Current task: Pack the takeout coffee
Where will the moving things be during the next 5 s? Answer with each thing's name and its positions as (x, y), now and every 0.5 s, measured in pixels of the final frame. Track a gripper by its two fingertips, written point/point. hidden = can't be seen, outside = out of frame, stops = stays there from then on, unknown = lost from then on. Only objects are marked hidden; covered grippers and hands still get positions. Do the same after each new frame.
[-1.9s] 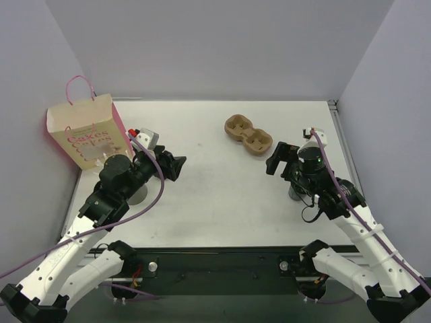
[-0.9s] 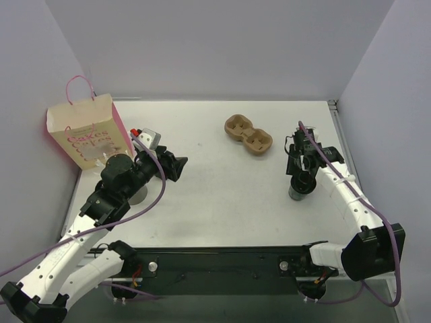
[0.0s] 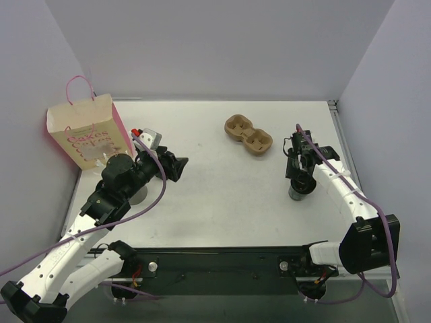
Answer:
dark translucent coffee cup: (301, 186) (301, 186) (301, 186) (302, 186) (302, 185) (303, 183) (298, 172) (266, 170) hidden hidden hidden
robot's left gripper: (167, 147)/(187, 157) (167, 147)/(187, 157) (167, 147)/(187, 158) (168, 148)/(188, 158) (169, 148)/(188, 158) (169, 148)/(189, 158) (168, 148)/(188, 158) (146, 145)/(169, 152) (115, 146)/(141, 146) stops
robot's right gripper: (290, 177)/(297, 178) (290, 179)/(295, 180) (291, 179)/(294, 180) (292, 179)/(294, 179) (293, 178)/(296, 179) (297, 174)/(299, 174) (296, 164)/(299, 164) (261, 163)/(264, 163) (212, 183)/(214, 182) (205, 189)/(207, 188) (205, 193)/(209, 189)

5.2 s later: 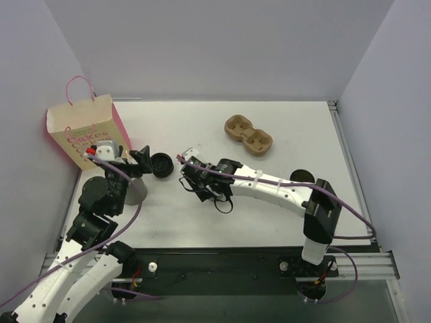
black cup lid: (161, 164) (161, 164) (161, 164) (161, 164) (161, 164) (167, 159) (189, 156) (207, 165) (208, 169) (207, 173) (206, 174)
robot's left gripper: (122, 145)/(147, 145) (162, 140)/(177, 142) (167, 159)/(177, 161) (167, 164)/(173, 166) (169, 166)/(172, 167) (169, 161)/(172, 162) (200, 151)/(202, 151) (209, 165)/(210, 165) (208, 168)/(208, 168) stops
robot's right gripper: (203, 193)/(210, 188) (226, 187)/(234, 183) (235, 185)/(244, 181) (237, 185)/(246, 180) (237, 185)/(246, 181) (237, 185)/(246, 180) (238, 172)/(245, 169) (219, 174)/(225, 166) (219, 167)/(224, 159) (214, 169)/(218, 161) (211, 168)/(214, 161)

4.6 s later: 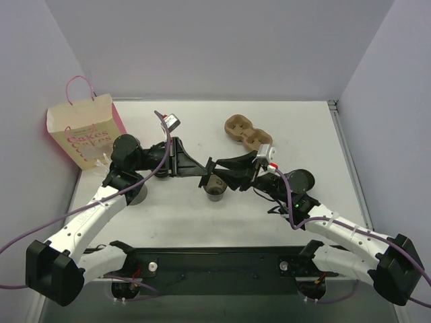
black cup lid: (207, 173) (206, 174) (211, 173) (218, 169) (218, 175) (215, 181) stops
robot's left gripper: (208, 172)/(208, 171) (207, 172)/(207, 171) (207, 173)/(206, 173) (175, 133)/(187, 134) (138, 150)/(161, 151) (117, 149)/(143, 147) stops
robot's right gripper: (214, 168)/(218, 160) (211, 168)/(214, 162) (213, 167)/(215, 164) (232, 159)/(234, 158) (228, 173)/(230, 172) (222, 177)/(225, 176) (223, 177)/(226, 176) (222, 177)/(225, 176) (221, 179)/(223, 178) (222, 179)/(225, 178) (222, 180)/(227, 177)

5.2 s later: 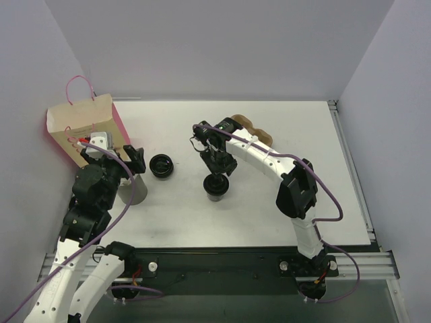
robot's left gripper: (115, 149)/(141, 148) (142, 147)/(165, 152) (180, 166)/(196, 169) (187, 175)/(202, 177) (192, 180)/(205, 181) (195, 182)/(207, 183) (201, 182)/(212, 183) (205, 180)/(213, 180) (207, 176)/(215, 177) (210, 175)/(217, 176) (212, 174)/(219, 176)
robot's right gripper: (220, 180)/(228, 175) (230, 180)/(242, 176) (220, 177)/(231, 176) (219, 178)/(230, 176) (219, 180)/(228, 179) (218, 180)/(226, 179) (218, 180)/(225, 180) (218, 180)/(226, 181) (223, 176)/(233, 177) (231, 171)/(237, 172) (230, 174)/(234, 175)

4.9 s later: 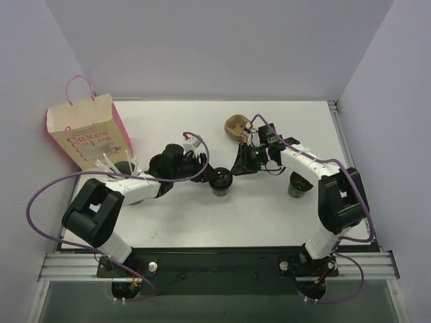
robot's right gripper: (230, 173)/(235, 174) (232, 175)/(235, 176) (233, 173)/(242, 175) (229, 168)/(237, 168) (227, 174)/(234, 172) (228, 175)/(233, 174) (226, 178)/(233, 179) (225, 177)/(231, 179) (228, 176)/(236, 179) (237, 167)/(243, 170) (236, 169)/(240, 171)

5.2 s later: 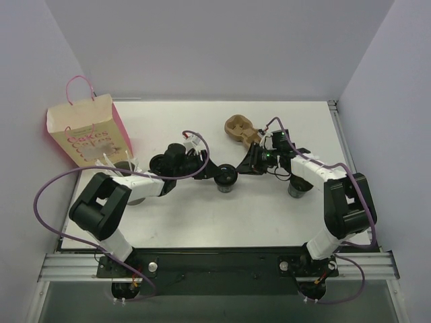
robot's right gripper: (236, 170)/(240, 172) (238, 173)/(240, 174) (239, 174)/(243, 176) (236, 160)/(245, 163) (231, 170)/(239, 172) (230, 174)/(236, 176) (227, 175)/(233, 178) (226, 175)/(232, 178) (227, 174)/(233, 178) (230, 173)/(238, 179) (241, 169)/(248, 173)

